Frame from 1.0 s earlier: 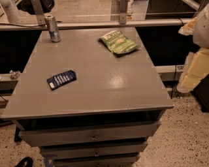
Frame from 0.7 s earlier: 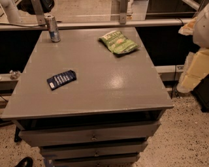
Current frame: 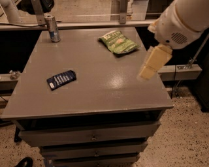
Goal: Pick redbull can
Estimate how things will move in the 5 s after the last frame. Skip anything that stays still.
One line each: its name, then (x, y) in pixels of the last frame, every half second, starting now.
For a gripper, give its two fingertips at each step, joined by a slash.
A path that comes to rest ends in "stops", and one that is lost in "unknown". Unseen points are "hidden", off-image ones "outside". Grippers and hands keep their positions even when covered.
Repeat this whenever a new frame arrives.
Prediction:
robot gripper: (140, 79)/(149, 28) (112, 72)/(127, 29) (94, 69)/(114, 32) (84, 68)/(106, 35) (77, 68)/(98, 38) (69, 60)/(94, 31) (63, 50)/(87, 26) (53, 44)/(77, 24) (42, 40)/(65, 23) (41, 38)/(61, 22) (42, 37)/(59, 23)

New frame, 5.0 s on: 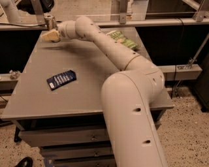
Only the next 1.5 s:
silver and blue Red Bull can: (53, 29) (55, 27) (57, 26) (60, 24)
robot gripper: (42, 37)/(59, 23) (49, 32)/(58, 25) (53, 30)/(59, 26) (55, 28)/(62, 24)

